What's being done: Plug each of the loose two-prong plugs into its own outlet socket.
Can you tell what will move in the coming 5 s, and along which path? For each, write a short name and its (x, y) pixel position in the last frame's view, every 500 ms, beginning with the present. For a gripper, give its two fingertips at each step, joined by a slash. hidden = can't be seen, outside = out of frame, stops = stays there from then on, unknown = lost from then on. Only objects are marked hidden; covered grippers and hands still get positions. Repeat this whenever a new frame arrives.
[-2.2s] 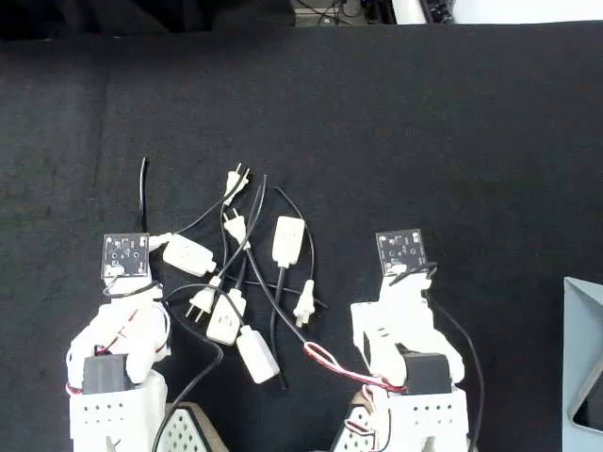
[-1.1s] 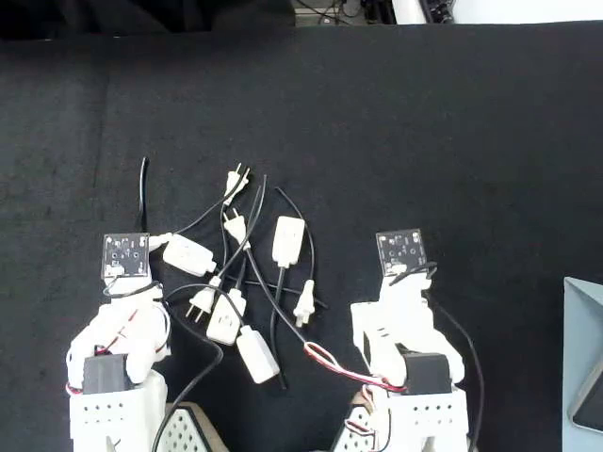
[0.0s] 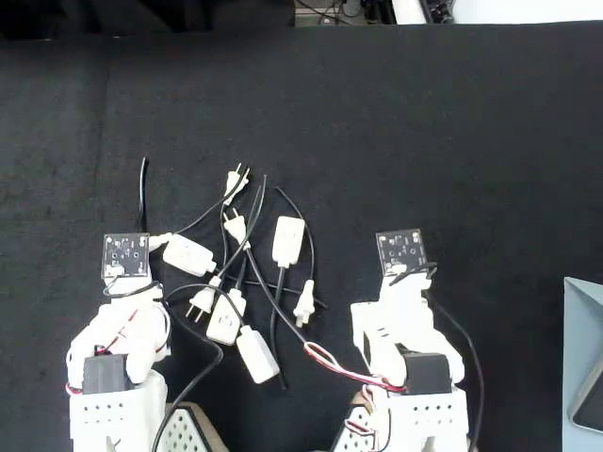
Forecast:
white two-prong plug with black cord: (304, 301) (304, 301) (304, 301) (304, 301) (304, 301) (304, 301) (304, 301) (303, 299) (299, 291) (285, 260) (261, 238)
left gripper: (130, 306)/(138, 306) (114, 304)/(122, 303) (102, 303)/(109, 301) (102, 303)/(109, 301) (102, 303)/(109, 301) (102, 303)/(109, 301) (102, 303)/(109, 301) (102, 303)/(109, 301) (102, 302)/(109, 301) (103, 284)/(110, 282) (110, 214)/(116, 213)
right gripper: (390, 315)/(398, 315) (388, 301)/(402, 301) (379, 289)/(398, 289) (342, 284)/(365, 282) (305, 279)/(332, 276) (293, 282)/(321, 278) (291, 293)/(317, 290) (293, 292)/(313, 291) (293, 285)/(307, 284) (279, 256)/(292, 253) (256, 244)/(269, 237)

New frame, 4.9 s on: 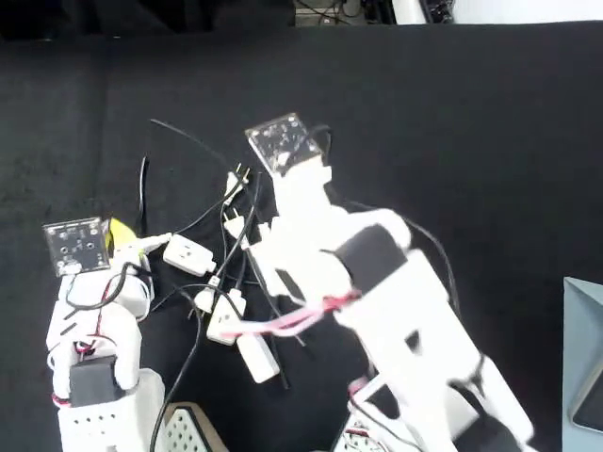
white two-prong plug with black cord: (264, 235) (252, 249) (249, 265) (261, 273) (254, 282) hidden (305, 243) (323, 229) (362, 220) (377, 218) (386, 217)
left gripper: (107, 220)/(113, 218) (122, 190)/(129, 189) (206, 195)/(213, 196) (251, 236)/(257, 237) (217, 217)/(222, 218) (256, 242)/(262, 245) (158, 203)/(165, 204) (177, 258)/(186, 258) (196, 282)/(217, 267) (253, 284)/(263, 269) (266, 258)/(305, 244)
right gripper: (258, 240)/(271, 234) (246, 261)/(261, 250) (243, 276)/(257, 263) (253, 287)/(266, 266) (246, 293)/(262, 276) (248, 297)/(263, 280) (298, 254)/(312, 242) (318, 239)/(332, 234) (355, 232)/(369, 229) (370, 228)/(384, 227) (380, 227)/(394, 227)

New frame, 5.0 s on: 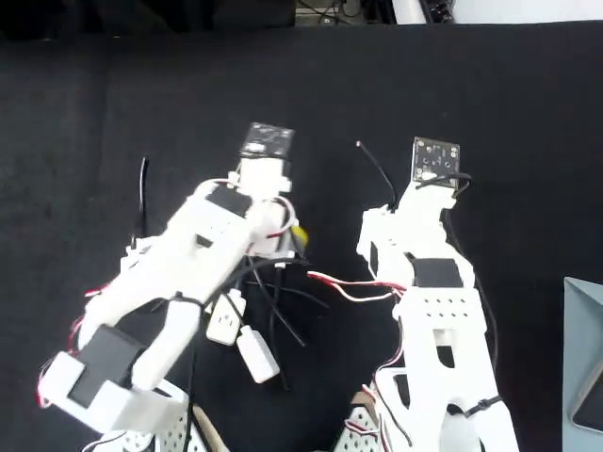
white two-prong plug with black cord: (386, 217) (386, 217) (386, 217) (386, 217) (386, 217) (386, 217) (386, 218) (386, 219) (384, 219) (387, 219) (398, 220)
white outlet socket with black cord: (283, 241) (280, 241) (268, 239) (252, 235) (236, 231) (235, 235) (240, 241) (240, 240) (238, 236) (242, 238) (257, 248)
left gripper: (266, 258)/(305, 244) (265, 251)/(301, 241) (255, 244)/(282, 241) (239, 238)/(262, 243) (223, 232)/(241, 245) (222, 236)/(239, 251) (227, 248)/(246, 263) (228, 253)/(248, 266) (225, 244)/(245, 256) (232, 248)/(257, 258) (246, 253)/(269, 264)

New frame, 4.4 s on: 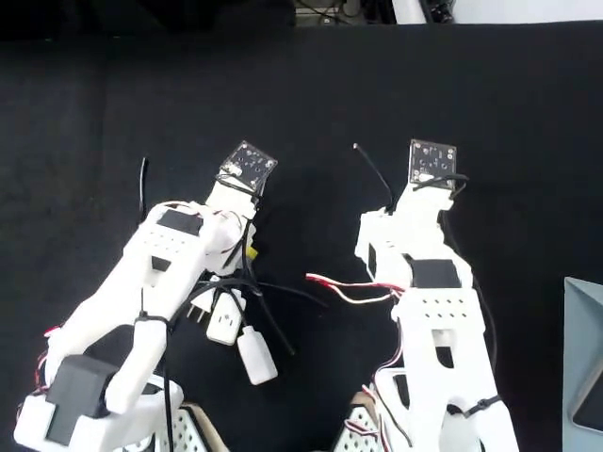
white two-prong plug with black cord: (384, 219) (396, 220) (407, 220) (416, 220) stops
white outlet socket with black cord: (239, 236) (254, 246) (269, 256) (280, 261) (274, 250) (272, 249) (273, 251) (282, 247) (290, 243) stops
left gripper: (230, 247)/(254, 257) (243, 252)/(267, 263) (256, 257)/(279, 269) (265, 259)/(288, 269) (257, 243)/(284, 246) (258, 243)/(287, 246) (264, 246)/(292, 253) (274, 240)/(296, 255) (283, 234)/(300, 257) (289, 229)/(299, 259) (285, 235)/(300, 261)
right gripper: (378, 229)/(392, 229) (389, 229)/(403, 229) (400, 229)/(414, 230) (409, 230)/(423, 231) stops

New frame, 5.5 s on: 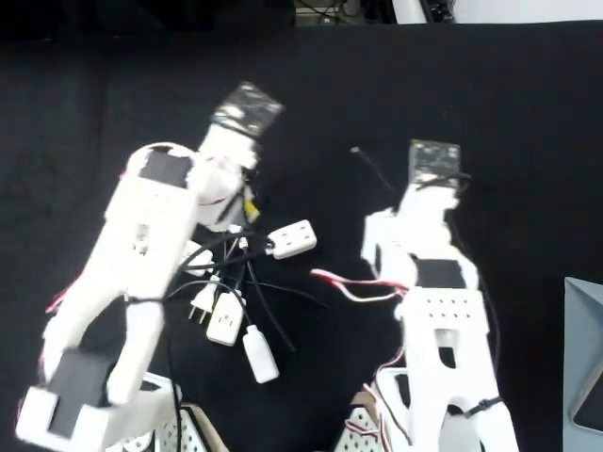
white two-prong plug with black cord: (388, 218) (329, 211) (307, 217) (306, 221) (310, 218) (308, 223) (308, 224) (308, 225) (314, 209) (322, 151) (320, 107)
white outlet socket with black cord: (291, 239) (291, 239) (291, 239) (290, 239) (290, 239) (290, 239) (291, 240) (291, 241) (298, 225) (304, 167) (302, 122)
left gripper: (232, 216)/(254, 219) (151, 249)/(171, 250) (132, 269)/(150, 269) (131, 271)/(149, 271) (131, 272)/(149, 272) (133, 275)/(151, 275) (133, 275)/(151, 275) (133, 275)/(151, 275) (133, 275)/(151, 275) (126, 275)/(144, 274) (115, 276)/(134, 272)
right gripper: (381, 227)/(395, 225) (319, 218)/(336, 214) (298, 222)/(316, 218) (299, 226)/(316, 220) (303, 222)/(319, 218) (302, 228)/(318, 222) (303, 229)/(318, 223) (303, 231)/(318, 224) (309, 215)/(323, 208) (316, 157)/(330, 152) (312, 112)/(333, 108)

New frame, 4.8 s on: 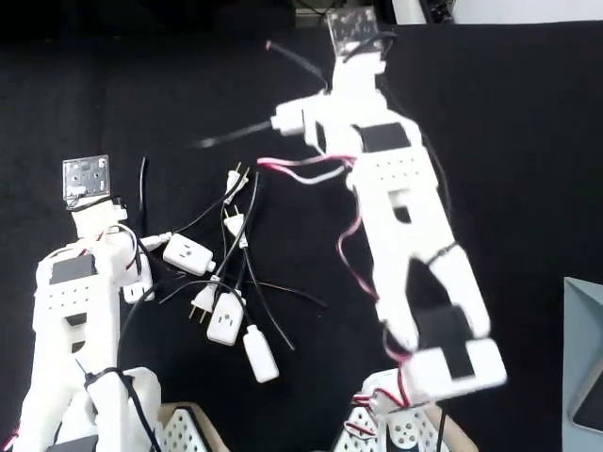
white two-prong plug with black cord: (321, 102) (318, 115) (331, 118) (336, 119) stops
white outlet socket with black cord: (298, 116) (309, 132) (320, 132) stops
white two-prong plug with black cord: (236, 227) (236, 227) (236, 227) (236, 227) (236, 227) (236, 227) (236, 227) hidden hidden hidden (359, 266)
right gripper: (315, 108)/(330, 104) (308, 118)/(337, 114) (312, 132)/(340, 127) (290, 192)/(317, 184) (249, 235)/(274, 224) (232, 239)/(251, 229) (246, 237)/(260, 230) (280, 234)/(295, 226) (310, 224)/(329, 218) (340, 215)/(362, 209) (364, 207)/(389, 202)

